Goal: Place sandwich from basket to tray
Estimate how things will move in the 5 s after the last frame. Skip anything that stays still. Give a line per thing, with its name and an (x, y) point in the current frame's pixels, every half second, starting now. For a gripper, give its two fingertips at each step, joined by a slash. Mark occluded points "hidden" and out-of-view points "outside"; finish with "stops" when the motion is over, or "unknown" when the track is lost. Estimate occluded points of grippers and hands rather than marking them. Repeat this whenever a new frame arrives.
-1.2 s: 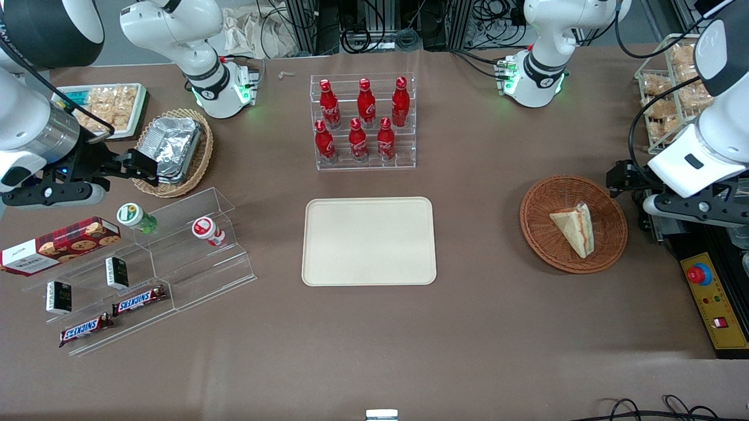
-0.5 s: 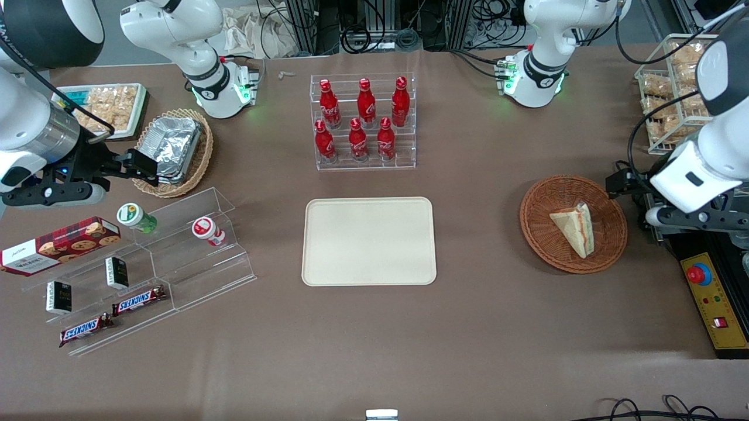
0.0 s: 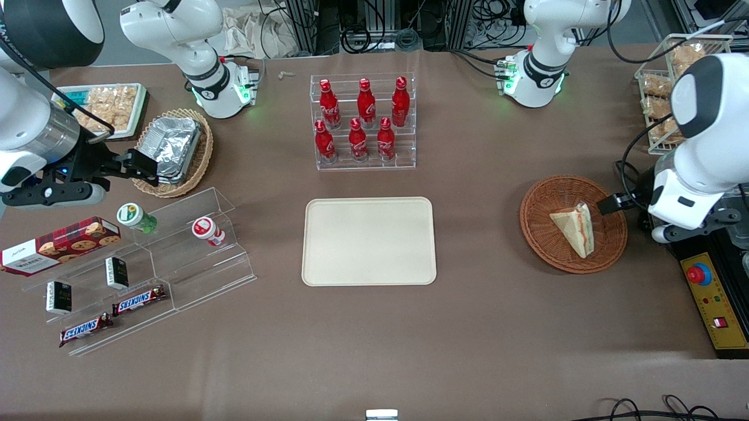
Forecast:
triangular wrapped sandwich: (575, 228) (575, 228) (575, 228) (575, 228) (575, 228) (575, 228) (585, 227) (571, 222) (535, 219) (462, 236) (432, 246)
gripper: (602, 212)/(642, 200) (583, 213)/(613, 195) (577, 220)/(602, 199) (569, 222)/(594, 202) (570, 223)/(593, 203) (568, 224)/(589, 206) (578, 221)/(586, 214) (605, 213)/(611, 209) (534, 205)/(542, 202) (458, 223)/(465, 222) (432, 231)/(438, 229)

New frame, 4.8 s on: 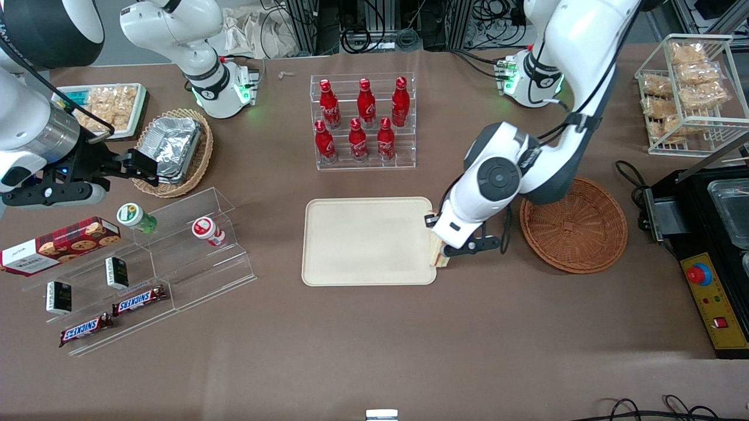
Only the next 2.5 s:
triangular wrapped sandwich: (440, 243) (424, 249) stops
gripper: (440, 227)/(447, 226) (422, 236)/(428, 234) (417, 238)/(428, 235) (422, 241)/(454, 231) (517, 223)/(557, 210) (621, 192)/(667, 188)

